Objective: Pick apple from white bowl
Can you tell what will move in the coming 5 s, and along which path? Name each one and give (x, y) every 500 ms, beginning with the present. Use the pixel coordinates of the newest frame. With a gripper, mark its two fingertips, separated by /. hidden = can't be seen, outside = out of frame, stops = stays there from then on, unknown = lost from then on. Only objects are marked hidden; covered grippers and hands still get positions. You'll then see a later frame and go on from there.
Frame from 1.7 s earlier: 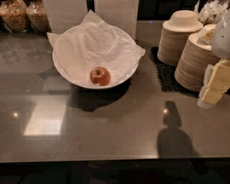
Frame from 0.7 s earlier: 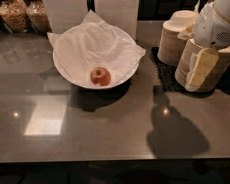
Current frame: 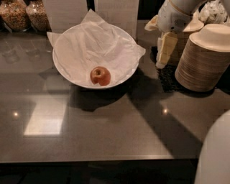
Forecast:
robot gripper with yellow fingers: (160, 66)/(146, 28) (153, 62)/(141, 23) (148, 48)/(136, 10) (140, 30)/(130, 0) (134, 17)/(123, 0) (131, 12)/(119, 0) (121, 5)/(111, 0) (110, 0)/(102, 0) (105, 0)/(98, 0) (97, 9)/(92, 0) (92, 14)/(87, 0)

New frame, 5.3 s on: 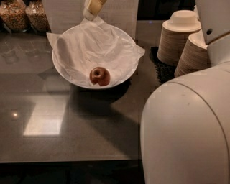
red apple: (100, 77) (100, 77) (100, 77) (100, 77) (100, 77) (100, 77) (100, 77) (99, 76) (97, 75) stops
robot gripper with yellow fingers: (88, 17)/(84, 0) (94, 27)/(88, 0) (97, 44)/(91, 1) (96, 49)/(89, 7) (95, 59)/(91, 23) (95, 66)/(94, 34) (96, 73)/(96, 42) (94, 75)/(92, 46) (92, 77)/(89, 51) (88, 78)/(87, 54) (79, 77)/(84, 55)

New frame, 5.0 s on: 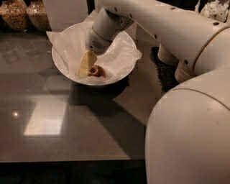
red apple: (96, 74) (96, 75) (96, 76) (96, 76) (98, 77) (98, 76) (99, 73) (99, 68) (96, 63) stops
robot gripper with yellow fingers: (79, 77)/(84, 55) (80, 78)/(86, 56) (84, 82)/(90, 60) (90, 85)/(99, 63) (95, 86)/(103, 65) (97, 86)/(102, 67) (97, 85)/(102, 68) (98, 81)/(101, 64) (96, 77)/(100, 58) stops

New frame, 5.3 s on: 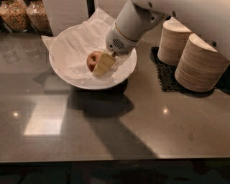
red apple: (97, 62) (101, 67) (105, 71) (107, 75) stops
white paper liner: (91, 48) (91, 49) (92, 51) stops
robot gripper with yellow fingers: (96, 76)/(100, 58) (96, 76)/(100, 60) (96, 77)/(100, 62) (95, 78)/(100, 62) (93, 81)/(101, 58) (93, 80)/(102, 56) (90, 76)/(100, 53) (90, 75)/(100, 53) (92, 73)/(101, 53) (93, 83)/(102, 60) (94, 86)/(104, 64)

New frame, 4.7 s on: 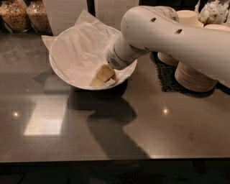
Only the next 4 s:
red apple: (106, 75) (106, 75) (106, 75) (106, 73) (107, 69) (108, 61) (110, 46) (106, 44) (96, 35)
robot gripper with yellow fingers: (93, 87)/(103, 63) (94, 85)/(104, 65) (96, 84)/(105, 67) (98, 81)/(106, 67) (100, 77)/(108, 63) (102, 68)/(110, 55) (103, 53)/(112, 40) (99, 51)/(108, 38) (87, 44)/(98, 29)

